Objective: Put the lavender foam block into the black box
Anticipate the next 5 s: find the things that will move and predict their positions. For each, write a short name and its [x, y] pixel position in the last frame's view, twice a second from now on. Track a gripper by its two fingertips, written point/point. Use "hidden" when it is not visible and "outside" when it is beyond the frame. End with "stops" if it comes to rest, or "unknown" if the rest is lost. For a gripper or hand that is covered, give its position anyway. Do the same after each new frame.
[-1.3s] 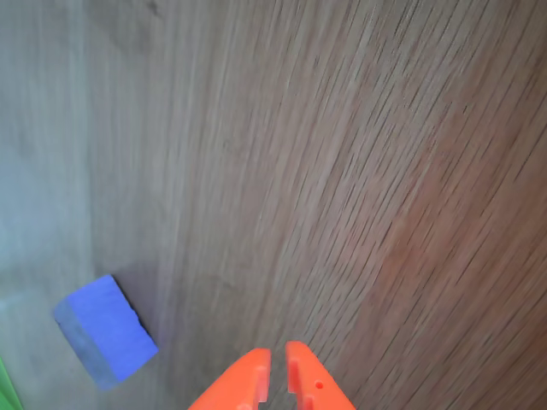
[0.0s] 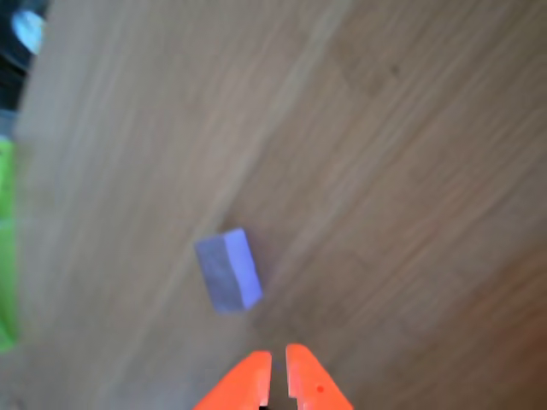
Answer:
lavender foam block: [228, 270] [228, 221] [228, 172] [231, 210] [238, 228] [246, 232] [235, 251] [220, 277] [217, 300] [214, 323] [210, 346]
orange gripper: [264, 352]/[293, 345] [265, 352]/[294, 346] [265, 352]/[294, 346] [264, 353]/[293, 346] [190, 359]/[292, 346] [68, 369]/[292, 346] [10, 376]/[292, 346] [1, 381]/[292, 345] [0, 387]/[292, 344] stops

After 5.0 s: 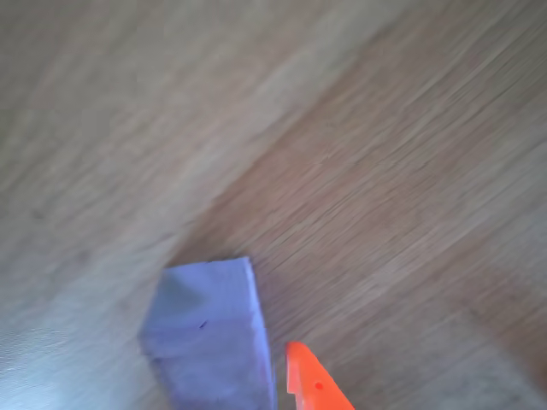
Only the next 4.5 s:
lavender foam block: [210, 346] [210, 376] [223, 382] [244, 371] [248, 368] [248, 367] hidden hidden hidden hidden
orange gripper: [0, 391]/[293, 343] [26, 374]/[293, 343] [88, 360]/[294, 343] [176, 350]/[295, 343] [194, 347]/[296, 343] [195, 346]/[298, 342] [205, 346]/[296, 343] [214, 347]/[294, 344] [228, 348]/[292, 345] [258, 352]/[293, 345]

